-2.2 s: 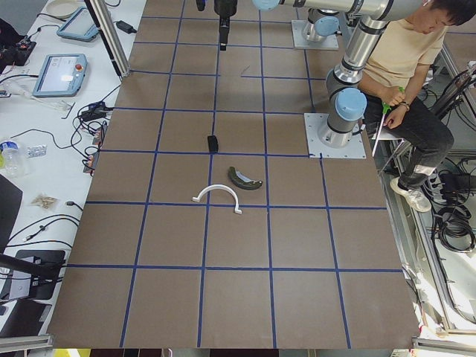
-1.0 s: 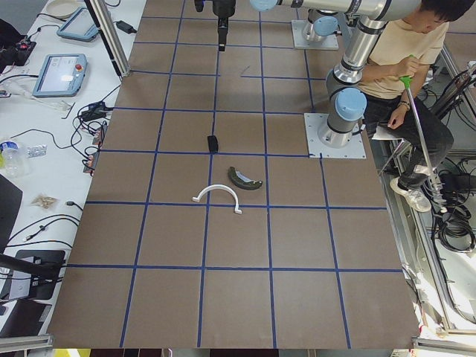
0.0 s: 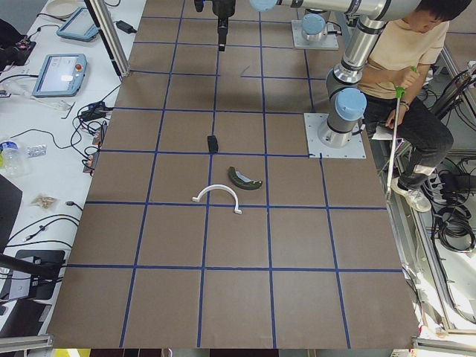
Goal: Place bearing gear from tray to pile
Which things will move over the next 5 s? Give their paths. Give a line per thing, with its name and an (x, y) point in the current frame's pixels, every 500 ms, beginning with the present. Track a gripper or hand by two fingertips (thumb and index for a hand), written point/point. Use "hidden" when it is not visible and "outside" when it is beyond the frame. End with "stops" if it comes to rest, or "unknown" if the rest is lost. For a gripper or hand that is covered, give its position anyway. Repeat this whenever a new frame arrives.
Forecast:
hand (holding green-handled grabber) on the left: (414, 70)/(418, 76) (412, 80)/(415, 87) (410, 90)/(411, 99) (410, 92)/(411, 101) (410, 92)/(412, 100) (411, 92)/(412, 100) (411, 91)/(413, 100) (423, 99)/(423, 109) (424, 96)/(422, 106) (422, 92)/(419, 101) (420, 89)/(417, 98)
hand (wristwatch arm) on the right: (388, 121)/(390, 128) (402, 106)/(404, 113) (416, 92)/(418, 99) (432, 55)/(435, 56) (438, 40)/(441, 38) (429, 62)/(431, 64) (420, 84)/(421, 91) (398, 119)/(399, 129) (394, 123)/(396, 133) (395, 122)/(397, 131) (395, 121)/(397, 130)

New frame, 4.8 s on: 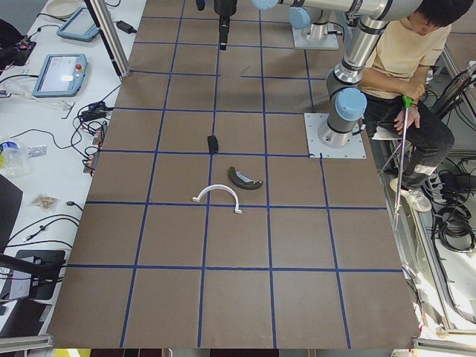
small black bearing gear: hidden hidden hidden (208, 40) (215, 54) (225, 73) (228, 80) (230, 83) hidden hidden hidden
robot's left gripper: (223, 50)/(223, 36) (223, 50)/(223, 36) (223, 50)/(223, 36) (223, 50)/(223, 36) (224, 51)/(224, 36) (224, 51)/(224, 36) (225, 51)/(225, 37) (225, 62)/(226, 47) (225, 89)/(225, 74) (226, 98)/(225, 84) (229, 91)/(228, 79)
robot's right gripper: outside outside (206, 2)/outside (205, 33)/(207, 30) (215, 65)/(217, 62) (227, 79)/(228, 76) (226, 82)/(229, 76) (210, 62)/(214, 53) (201, 29)/(205, 21) (206, 2)/outside outside

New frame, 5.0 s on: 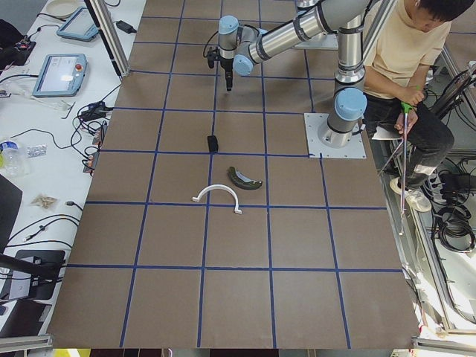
small black bearing gear: hidden (230, 84) (229, 84) (229, 85) (228, 87) (226, 106) (224, 124) (224, 138) (230, 146) (233, 150) (233, 150)
robot's left gripper: (229, 91)/(228, 79) (232, 92)/(232, 81) (229, 91)/(228, 80) (229, 91)/(229, 83) (226, 90)/(226, 86) (221, 97)/(222, 93) (221, 121)/(222, 116) (228, 145)/(229, 140) (231, 152)/(232, 147) (229, 151)/(232, 138) (223, 124)/(227, 108)
robot's right gripper: outside outside outside outside outside outside outside outside outside outside (217, 14)/(219, 12)

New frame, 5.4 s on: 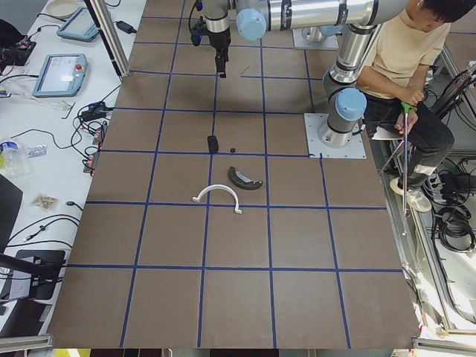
small black bearing gear: hidden hidden (234, 74) (234, 82) (234, 82) (234, 82) (234, 82) (234, 82) (234, 82) (231, 84) (227, 87)
hand (holding green-handled grabber) on the left: (419, 92)/(416, 103) (419, 92)/(416, 103) (419, 91)/(417, 101) (418, 87)/(419, 97) (418, 86)/(419, 96) (417, 86)/(419, 96) (417, 85)/(419, 95) (418, 83)/(419, 92) stops
robot's left gripper: (224, 80)/(226, 65) (231, 48)/(231, 33) (232, 45)/(233, 30) (230, 46)/(233, 31) (230, 47)/(233, 32) (227, 68)/(229, 53) (227, 97)/(228, 83) (231, 93)/(230, 80) (231, 89)/(231, 77) (232, 88)/(232, 81) (230, 86)/(230, 82)
robot's right gripper: (220, 38)/(221, 36) (228, 61)/(229, 59) (234, 79)/(235, 76) (233, 81)/(235, 76) (228, 66)/(232, 57) (228, 27)/(229, 18) (228, 4)/outside outside stops

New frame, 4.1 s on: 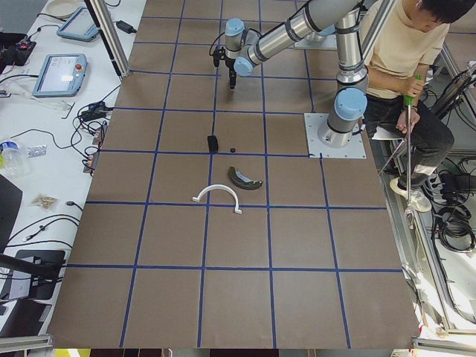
small black bearing gear: (234, 82) (230, 85) (226, 88) (222, 102) (222, 125) (224, 146) (226, 150) (229, 155) stops
robot's left gripper: (232, 89)/(231, 77) (232, 88)/(232, 83) (228, 86)/(228, 83) (221, 105)/(222, 102) (221, 133)/(223, 129) (224, 150)/(225, 146) (226, 154)/(227, 150) (226, 157)/(228, 147) (215, 142)/(220, 127) (218, 98)/(220, 82) (230, 71)/(231, 56)

